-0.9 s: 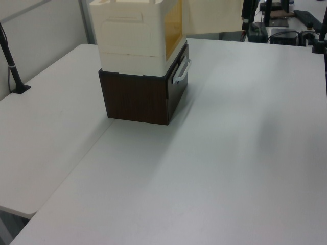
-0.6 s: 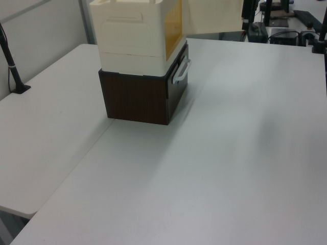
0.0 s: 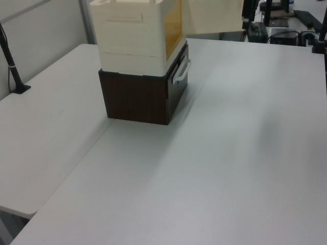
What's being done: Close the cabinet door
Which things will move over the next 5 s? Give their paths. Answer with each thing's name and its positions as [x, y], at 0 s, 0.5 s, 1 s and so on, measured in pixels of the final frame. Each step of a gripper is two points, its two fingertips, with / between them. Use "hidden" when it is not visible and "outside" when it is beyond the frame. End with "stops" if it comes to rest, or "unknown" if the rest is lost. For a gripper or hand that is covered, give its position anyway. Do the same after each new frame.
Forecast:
cream cabinet door: [217, 13] [217, 13] [217, 13] [217, 13] [217, 13] [217, 13] [217, 14] [216, 18] [207, 23] [189, 27] [179, 28]
gripper: [250, 23]/[245, 30] [246, 12]/[239, 18] outside outside outside [239, 1]/[239, 1] [234, 13]/[234, 13] [224, 23]/[224, 23] [211, 28]/[210, 28] [188, 27]/[187, 27] [178, 25]/[177, 25]

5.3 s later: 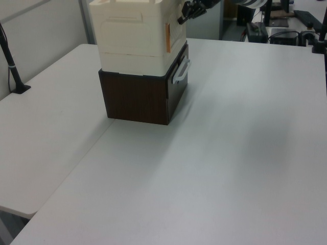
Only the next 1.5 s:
gripper: [178, 25]/[177, 25] [192, 34]/[187, 34] [241, 31]/[235, 35] [263, 19]/[261, 25]

